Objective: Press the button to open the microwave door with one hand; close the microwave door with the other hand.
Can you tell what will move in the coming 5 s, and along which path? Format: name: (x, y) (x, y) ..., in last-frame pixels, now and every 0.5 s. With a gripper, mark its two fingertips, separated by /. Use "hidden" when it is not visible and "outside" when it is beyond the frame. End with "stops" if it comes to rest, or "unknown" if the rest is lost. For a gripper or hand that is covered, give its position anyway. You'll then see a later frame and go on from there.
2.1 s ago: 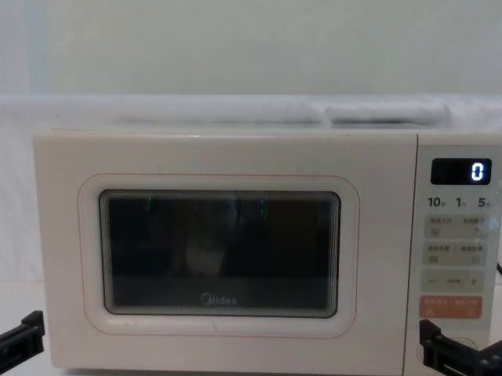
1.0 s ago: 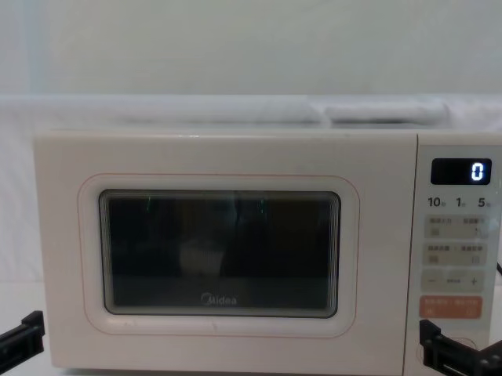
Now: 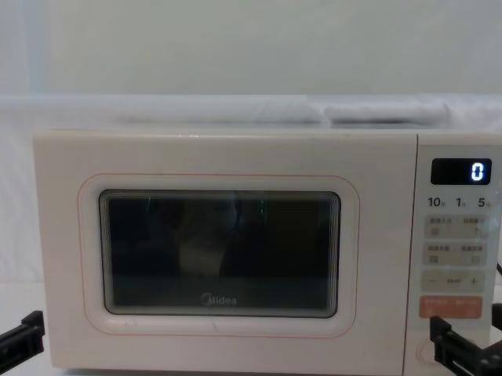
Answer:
right gripper: (435, 327)/(497, 314) (458, 324)/(482, 319) (469, 324)/(478, 323) (470, 327)/(479, 325) (464, 350)/(473, 348) (456, 358)/(465, 357) (454, 357)/(463, 355) (454, 355)/(462, 353) (451, 351)/(459, 350) (446, 348)/(455, 346) (443, 347)/(452, 345)

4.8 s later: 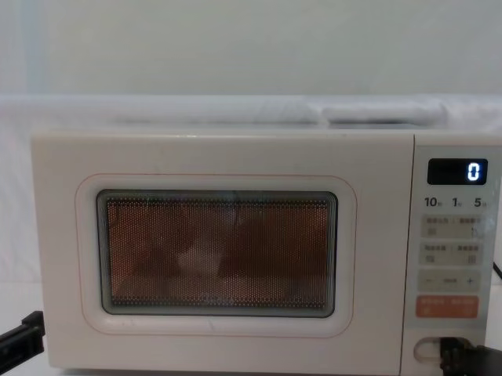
white microwave door: (222, 252) (227, 257) (156, 265) (85, 274) (28, 280) stops
right gripper: (445, 347)/(453, 345) (441, 347)/(449, 345) (451, 351)/(460, 350) (461, 356)/(470, 354) (474, 365)/(482, 363) (483, 374)/(492, 373) (477, 374)/(486, 374) (471, 374)/(480, 374) stops

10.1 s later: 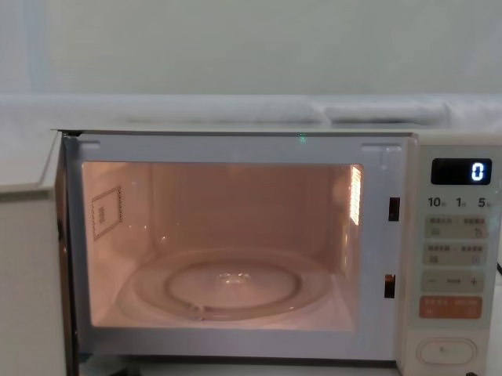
white microwave door: (28, 280) (49, 284) (121, 284) (182, 284) (200, 278) (217, 272) (228, 264) (229, 258) (228, 256) stops
left gripper: outside outside outside (132, 192)/(122, 186) (163, 185)/(153, 179) (194, 177)/(185, 173) (214, 171)/(205, 168) stops

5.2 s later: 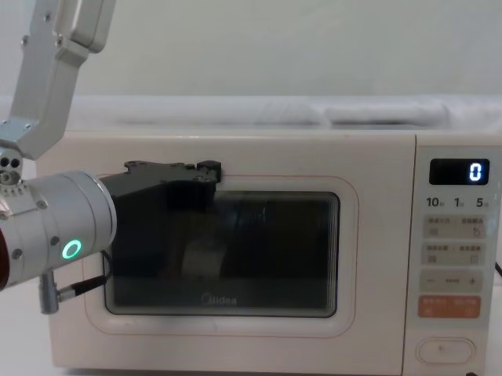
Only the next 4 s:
left gripper: (218, 172)/(209, 168) (213, 165)/(204, 162) (189, 173)/(172, 169) (161, 200)/(127, 193) (132, 260)/(69, 248) (112, 318)/(34, 304) (102, 342)/(25, 330) (103, 339)/(26, 327) (104, 338)/(27, 326)

